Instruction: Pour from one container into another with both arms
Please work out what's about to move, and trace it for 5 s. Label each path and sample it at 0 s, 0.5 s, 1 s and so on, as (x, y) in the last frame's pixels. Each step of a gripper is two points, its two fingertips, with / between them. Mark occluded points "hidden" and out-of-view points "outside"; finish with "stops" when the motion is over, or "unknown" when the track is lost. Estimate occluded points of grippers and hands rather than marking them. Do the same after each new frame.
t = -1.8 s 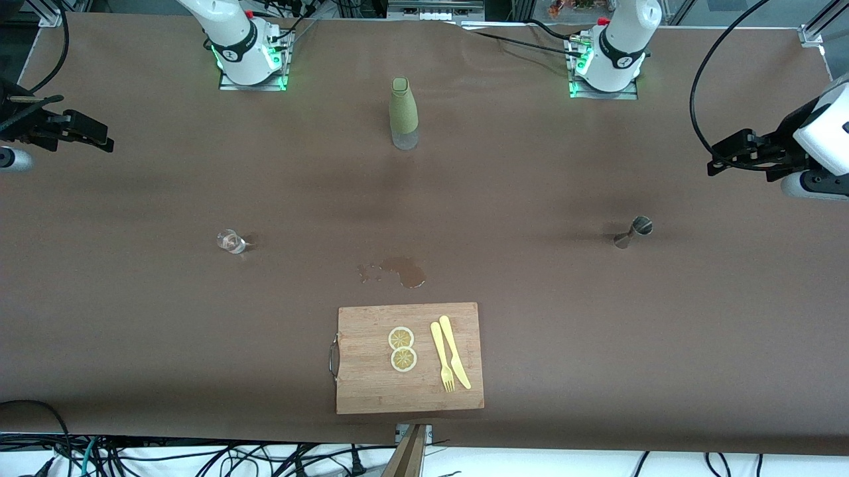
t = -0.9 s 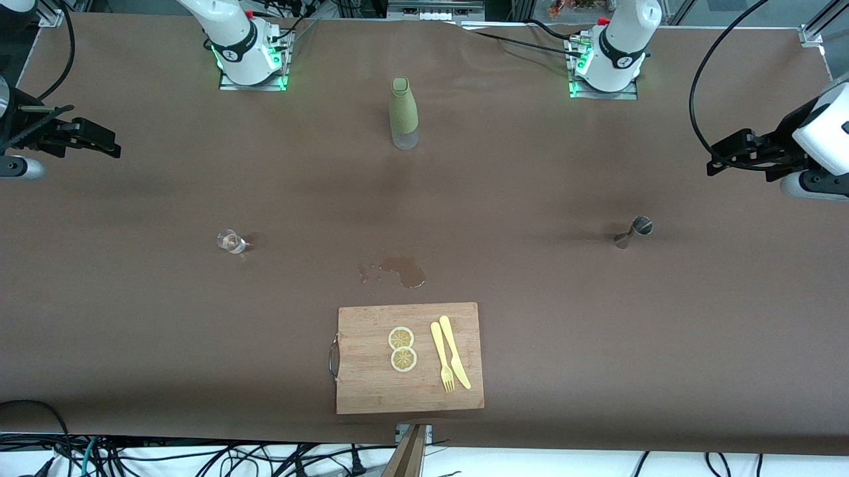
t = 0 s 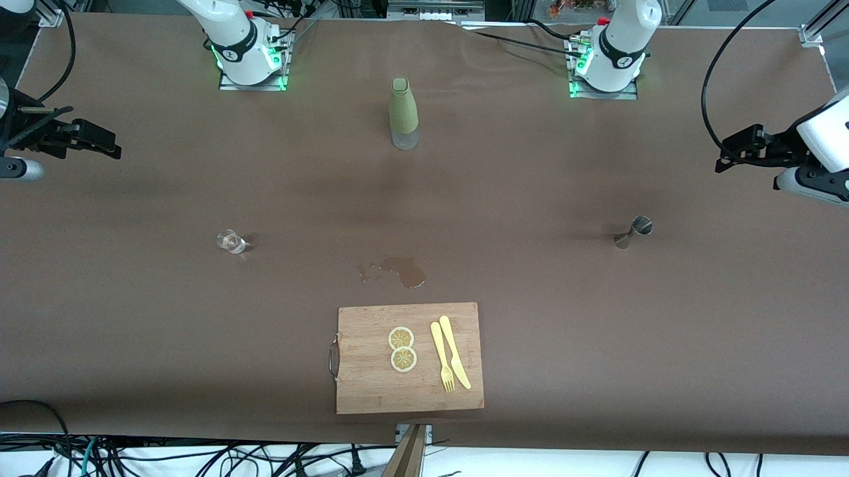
robot's left gripper: (718, 167)/(772, 182) (741, 164)/(783, 193) (747, 159)/(771, 202) (733, 167)/(743, 213) (710, 187)/(713, 230) (680, 201)/(681, 239) (664, 206)/(665, 242) (640, 213)/(642, 247) (626, 214)/(627, 247) stops
robot's right gripper: (66, 154)/(117, 154) (66, 154)/(117, 154) (73, 153)/(123, 153) (87, 181)/(123, 161) (123, 202)/(136, 167) (151, 226)/(152, 188) (192, 259)/(194, 224) (211, 257)/(212, 223) (227, 258)/(228, 225) (242, 257)/(242, 226) (250, 245)/(250, 236)

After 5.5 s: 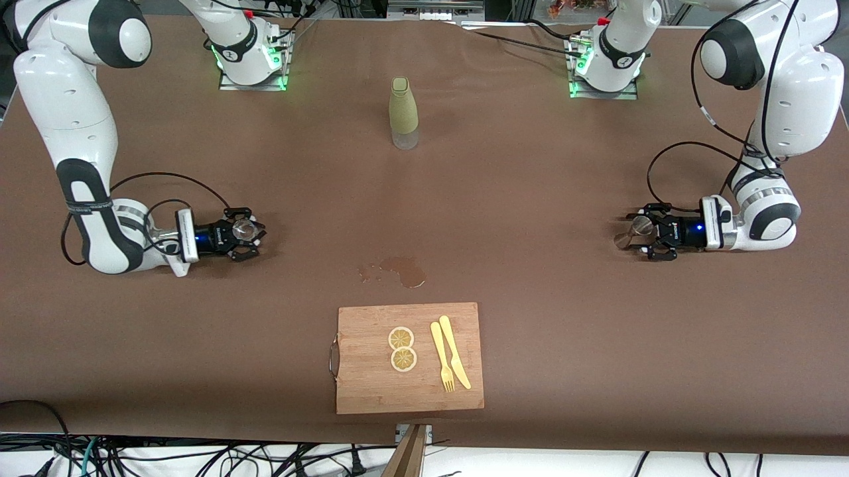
small clear glass: (248, 232) (279, 235) (308, 235) (318, 237) (344, 234) (381, 232) (406, 232) (412, 233) (412, 234) (404, 237) (399, 241)
metal jigger: (634, 232) (634, 232) (634, 229) (634, 230) (622, 237) (566, 254) (511, 265) (467, 260) (442, 252) (425, 247) (418, 247)
robot's left gripper: (627, 218)/(630, 246) (627, 219)/(629, 245) (625, 227)/(626, 237) (628, 231)/(629, 238) (617, 236)/(618, 243) (562, 256)/(563, 263) (505, 269)/(506, 277) (459, 261)/(461, 269) (435, 252)/(437, 260) (418, 246)/(419, 254) (411, 248)/(413, 256)
robot's right gripper: (268, 231)/(267, 225) (301, 231)/(299, 225) (332, 230)/(329, 224) (340, 231)/(338, 224) (368, 230)/(365, 224) (402, 234)/(401, 227) (425, 233)/(424, 226) (432, 236)/(432, 229) (426, 237)/(425, 230) (415, 241)/(414, 234) (405, 250)/(404, 243)

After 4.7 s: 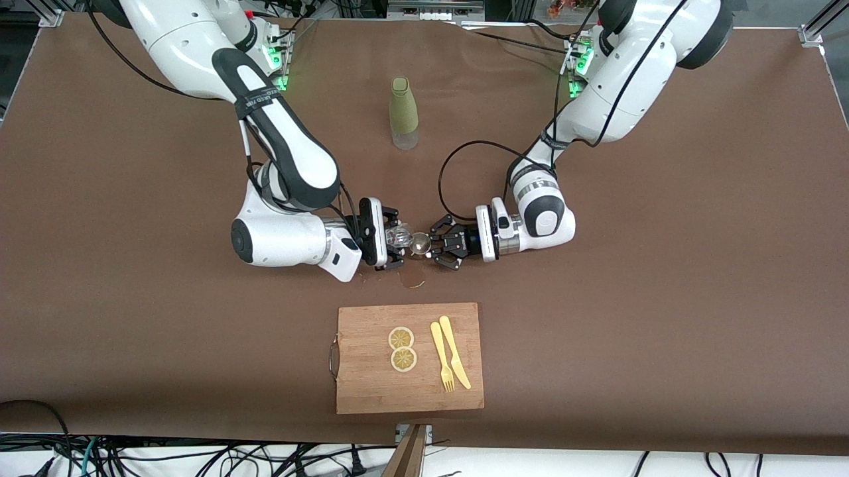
small clear glass: (401, 238) (398, 242) (401, 245) (402, 241) (398, 227) (340, 217) (273, 209) (260, 222) (247, 235) stops
metal jigger: (419, 245) (417, 248) (414, 249) (414, 251) (416, 252) (432, 261) (492, 255) (547, 245) (602, 236) (634, 230) (638, 229)
robot's left gripper: (414, 246)/(415, 254) (411, 248)/(412, 256) (410, 250)/(411, 258) (409, 251)/(410, 259) (409, 252)/(411, 260) (427, 262)/(429, 271) (486, 255)/(486, 263) (563, 243)/(563, 251) (603, 234)/(603, 242) (627, 230)/(628, 238) (630, 229)/(632, 236)
robot's right gripper: (410, 242)/(410, 235) (404, 249)/(404, 243) (403, 249)/(403, 242) (404, 249)/(403, 242) (411, 230)/(410, 224) (358, 217)/(356, 210) (294, 207)/(291, 200) (249, 226)/(247, 220) (259, 236)/(258, 230) (269, 242)/(268, 236) (259, 254)/(255, 227)

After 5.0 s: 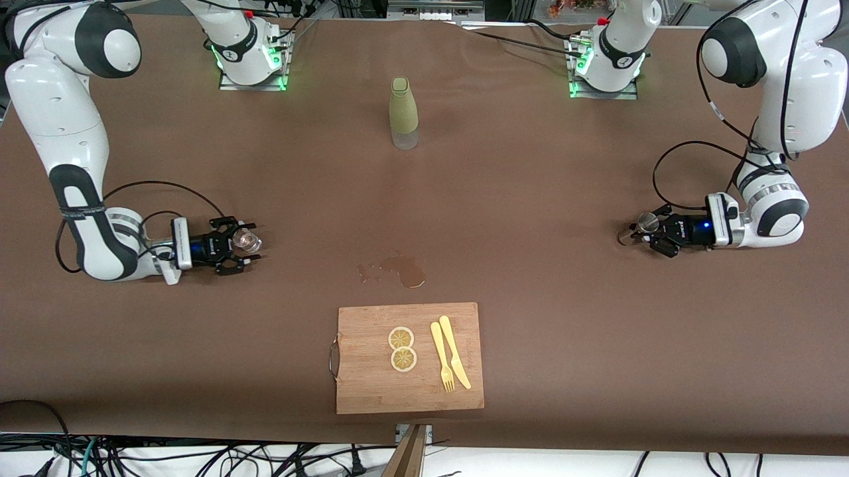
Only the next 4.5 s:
robot's left gripper: (630, 229)/(632, 236) (627, 228)/(628, 235) (626, 225)/(628, 237) (639, 231)/(643, 264) (663, 239)/(664, 272) (698, 241)/(716, 269) (713, 190)/(752, 209) (683, 145)/(732, 154) (685, 158)/(738, 166) (677, 168)/(730, 173)
robot's right gripper: (260, 254)/(256, 227) (213, 257)/(210, 224) (173, 245)/(168, 208) (150, 226)/(151, 187) (123, 199)/(146, 163) (90, 164)/(135, 143) (75, 170)/(127, 164) (64, 161)/(117, 160) (62, 157)/(114, 156) (57, 159)/(109, 157)

